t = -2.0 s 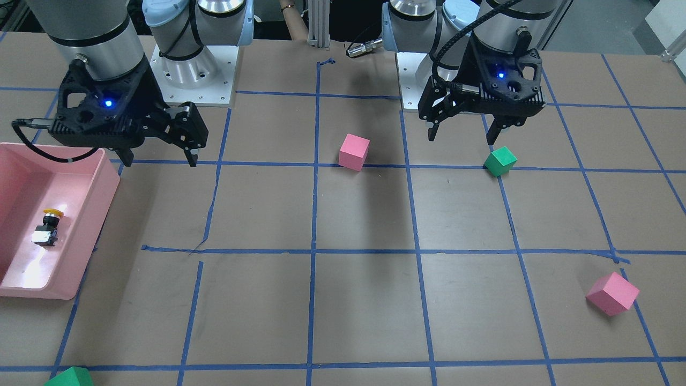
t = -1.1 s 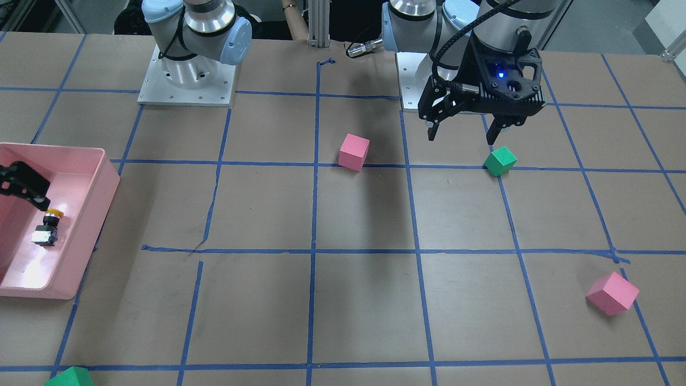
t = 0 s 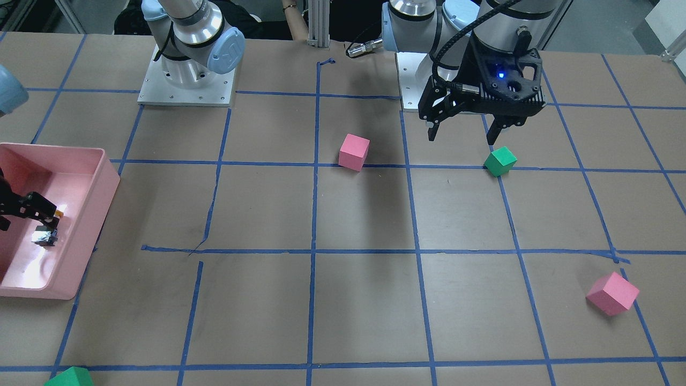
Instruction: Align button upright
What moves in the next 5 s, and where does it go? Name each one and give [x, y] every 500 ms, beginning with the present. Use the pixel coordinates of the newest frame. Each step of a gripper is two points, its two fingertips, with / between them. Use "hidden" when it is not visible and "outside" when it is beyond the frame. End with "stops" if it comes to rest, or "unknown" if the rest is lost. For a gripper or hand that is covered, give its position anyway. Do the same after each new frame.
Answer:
yellow-capped push button: [47, 227] [47, 227] [47, 227] [47, 227] [49, 227] [48, 230] [44, 235] [41, 240] [105, 242] [196, 241] hidden
robot's right gripper: [53, 227]/[11, 228] [57, 229]/[15, 230] [60, 234]/[19, 235] [65, 236]/[26, 236] [69, 235]/[32, 235] [61, 237]/[44, 237] [49, 238]/[31, 237] [29, 243]/[8, 244] [106, 248]/[83, 250] [255, 241]/[234, 241] [328, 252]/[310, 252]

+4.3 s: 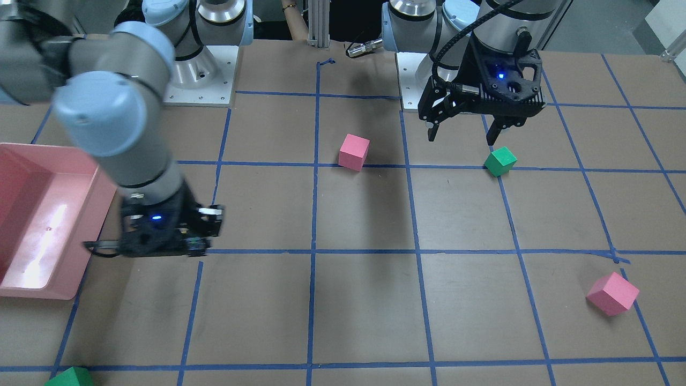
yellow-capped push button: [196, 241] hidden hidden hidden hidden hidden [320, 248] stops
robot's left gripper: [489, 141]/[435, 138] [489, 141]/[435, 138] [490, 142]/[436, 139] [492, 141]/[437, 138] [495, 142]/[439, 140] [487, 146]/[433, 145] [460, 147]/[409, 146] [431, 164]/[384, 163] [400, 192]/[357, 191] [366, 212]/[326, 213] [348, 228]/[310, 228]
robot's right gripper: [208, 243]/[186, 244] [316, 246]/[297, 246] [334, 257]/[316, 257] [332, 255]/[315, 255] [331, 253]/[315, 254] [332, 250]/[311, 251] [334, 243]/[294, 247] [266, 226]/[218, 229] [222, 164]/[166, 166] [210, 147]/[152, 148] [210, 148]/[152, 149]

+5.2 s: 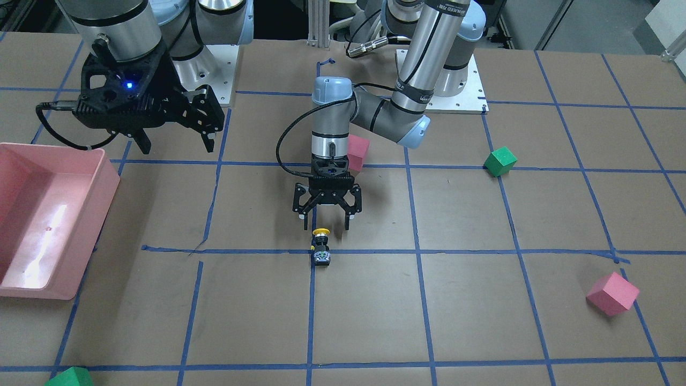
robot's left gripper: [346, 231]/[309, 231] [342, 238]/[308, 237] [336, 243]/[311, 242] [327, 249]/[310, 248] [339, 246]/[321, 247] [335, 230]/[319, 235] [319, 230]/[308, 241] [316, 230]/[309, 245] [313, 234]/[307, 249] [314, 230]/[306, 255] [336, 223]/[318, 257]

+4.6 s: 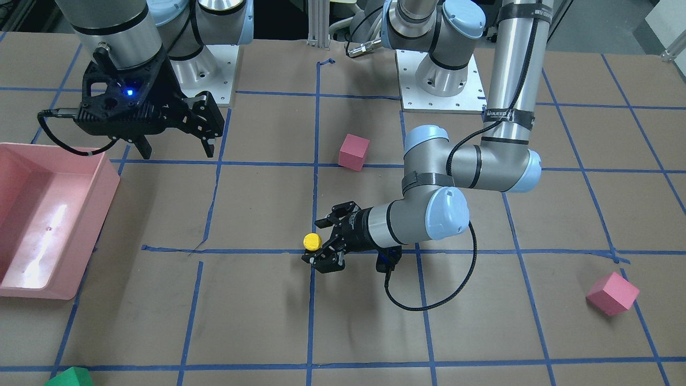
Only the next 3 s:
robot's left gripper: [317, 229]/[306, 258] [345, 216]/[323, 249] [407, 162]/[367, 176] [473, 142]/[419, 142] [486, 135]/[430, 134] [501, 142]/[447, 143] [505, 142]/[451, 144]

